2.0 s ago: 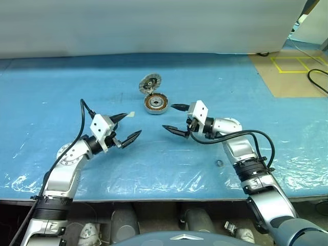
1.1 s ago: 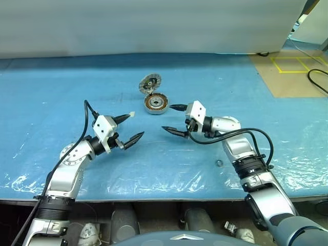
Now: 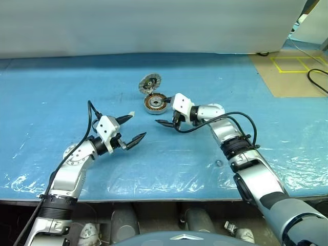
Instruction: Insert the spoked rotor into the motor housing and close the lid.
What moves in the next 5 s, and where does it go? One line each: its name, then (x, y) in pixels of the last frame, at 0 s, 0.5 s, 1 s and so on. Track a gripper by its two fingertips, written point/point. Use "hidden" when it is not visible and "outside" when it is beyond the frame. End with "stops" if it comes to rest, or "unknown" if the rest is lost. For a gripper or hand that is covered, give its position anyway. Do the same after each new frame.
left gripper: (133, 115)/(147, 132) (133, 116)/(147, 133) (133, 116)/(146, 133) (132, 120)/(146, 137) (135, 122)/(149, 139) (136, 123)/(149, 140) (136, 124)/(150, 140) stops
right gripper: (161, 100)/(155, 120) (158, 105)/(153, 116) (157, 108)/(155, 111) (152, 137)/(151, 139) (150, 109)/(146, 122) (157, 108)/(152, 117) (157, 110)/(156, 113) (154, 110)/(153, 113) (155, 108)/(153, 114) stops

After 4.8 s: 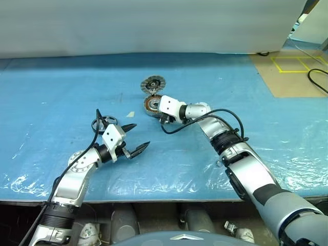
motor housing with copper coils: (156, 106) (156, 106) (156, 105) (155, 110) (151, 124) (150, 130) stops
round metal motor lid: (153, 85) (153, 85) (153, 85) (153, 90) (147, 103) (145, 108) stops
left gripper: (137, 125)/(151, 141) (138, 125)/(152, 142) (139, 126)/(153, 142) (139, 126)/(152, 142) (138, 127)/(151, 145) (135, 129)/(149, 145) (137, 130)/(151, 147) (146, 136)/(159, 154) (152, 139)/(165, 159) (154, 136)/(167, 156) (153, 137)/(166, 156)
right gripper: (155, 106)/(153, 115) (155, 106)/(154, 116) (155, 107)/(155, 115) (156, 114)/(155, 118) (153, 129)/(152, 134) (154, 121)/(154, 130) (172, 109)/(170, 119) (191, 116)/(187, 124) (208, 120)/(203, 127) (219, 116)/(212, 122) (221, 120)/(214, 127)

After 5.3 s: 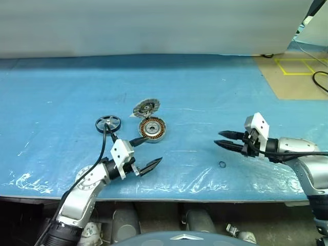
small metal ring: (222, 165) (223, 166) (223, 166) (223, 167) (221, 166) (181, 116) (160, 120) (150, 127) stops
left gripper: (149, 138)/(162, 157) (151, 137)/(164, 156) (149, 139)/(162, 158) (148, 138)/(161, 158) (148, 137)/(161, 156) (134, 130)/(148, 148) (130, 134)/(145, 151) stops
right gripper: (218, 133)/(214, 141) (225, 160)/(223, 171) (222, 158)/(221, 169) (223, 160)/(222, 172) (220, 162)/(219, 170) (181, 113)/(179, 119) (161, 117)/(160, 124) (151, 123)/(150, 130) (150, 125)/(149, 131) stops

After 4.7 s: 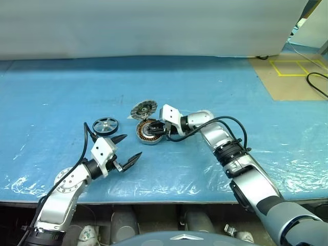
left gripper: (128, 135)/(142, 152) (128, 134)/(143, 151) (129, 134)/(143, 151) (129, 135)/(144, 152) (131, 134)/(146, 152) (131, 134)/(146, 152) (131, 135)/(146, 152) (124, 126)/(139, 142) (106, 113)/(117, 125) (100, 111)/(107, 120) (105, 116)/(109, 125)
right gripper: (149, 125)/(148, 132) (150, 125)/(149, 132) (151, 122)/(150, 134) (146, 120)/(144, 128) (146, 122)/(147, 125) (147, 123)/(147, 126) (147, 126)/(147, 128) (150, 122)/(150, 124) (151, 122)/(152, 124) (147, 123)/(147, 125) (147, 122)/(148, 124)

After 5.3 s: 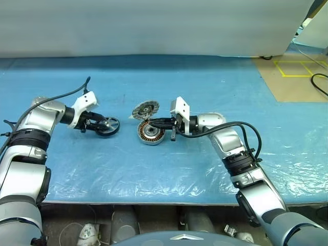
round metal motor lid: (146, 110) (148, 110) (148, 110) (147, 110) (144, 111) (146, 110) (153, 114) (157, 123) (156, 122) stops
spoked rotor: (107, 126) (111, 129) (128, 135) (145, 131) (148, 128) (151, 131) (155, 132) stops
left gripper: (107, 120)/(110, 128) (111, 123)/(114, 131) (127, 130)/(129, 137) (142, 128)/(145, 133) (145, 125)/(148, 131) (141, 125)/(146, 134) (142, 125)/(147, 134) (148, 130)/(149, 133) (153, 137)/(154, 139) (160, 129)/(161, 131) (152, 114)/(153, 115)
right gripper: (149, 122)/(149, 124) (152, 118)/(153, 120) (167, 111)/(166, 113) (175, 108)/(175, 110) (176, 110)/(176, 112) (177, 111)/(177, 113) (178, 111)/(177, 113) (178, 111)/(177, 113) (178, 112)/(177, 114) (177, 111)/(177, 112) (176, 109)/(176, 111)

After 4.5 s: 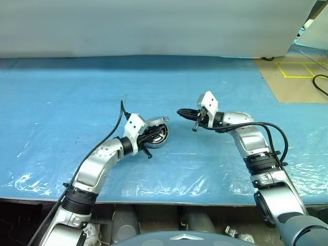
round metal motor lid: (155, 121) (155, 122) (154, 122) (154, 124) (155, 130) (155, 131) (154, 131) (153, 131) stops
left gripper: (160, 129)/(161, 131) (152, 114)/(153, 115) (143, 98)/(145, 100) (153, 105)/(155, 107) (161, 125)/(161, 127) (153, 129)/(154, 131) (141, 134)/(142, 136) (133, 141)/(134, 143) (130, 142)/(131, 144) stops
right gripper: (177, 111)/(177, 112) (176, 109)/(176, 111) (176, 108)/(175, 110) (179, 111)/(179, 113) (186, 116)/(186, 118) (171, 111)/(170, 113) (155, 110)/(151, 120) (151, 115)/(145, 133) (149, 118)/(143, 135) (146, 120)/(142, 137) (147, 121)/(143, 138)

